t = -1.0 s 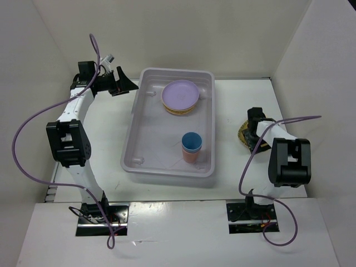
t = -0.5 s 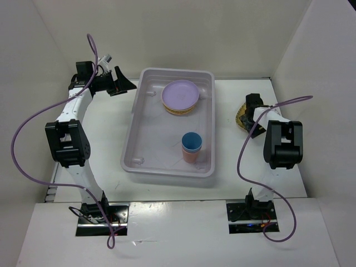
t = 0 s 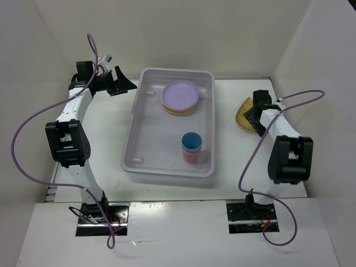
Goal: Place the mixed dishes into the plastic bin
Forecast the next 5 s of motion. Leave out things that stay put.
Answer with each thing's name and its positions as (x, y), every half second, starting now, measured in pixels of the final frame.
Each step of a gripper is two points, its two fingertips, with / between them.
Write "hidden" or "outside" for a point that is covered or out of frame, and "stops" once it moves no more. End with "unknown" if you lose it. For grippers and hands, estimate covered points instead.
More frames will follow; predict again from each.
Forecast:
yellow woven bamboo tray: (252, 115) (252, 115) (252, 115) (251, 114) (249, 109) (251, 107) (230, 91) (197, 78) (171, 94) (161, 115) (159, 129)
robot's right gripper: (251, 121)/(261, 134) (264, 125)/(276, 137) (265, 124)/(276, 134) (260, 123)/(266, 128) (261, 115)/(261, 115) (264, 111)/(264, 111) (258, 83)/(258, 83) (212, 66)/(212, 66) (183, 91)/(183, 91) (174, 108)/(174, 108) (171, 122)/(171, 122)

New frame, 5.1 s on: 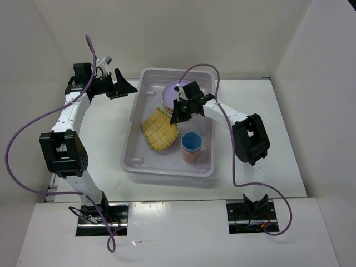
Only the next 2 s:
robot's left gripper: (128, 94)/(137, 90) (128, 95)/(137, 91) (112, 99)/(127, 94) (105, 115)/(120, 108) (107, 119)/(122, 113)
robot's right gripper: (171, 123)/(171, 123) (170, 126)/(179, 124) (169, 74)/(187, 73) (193, 46)/(212, 48) (201, 61)/(219, 63)

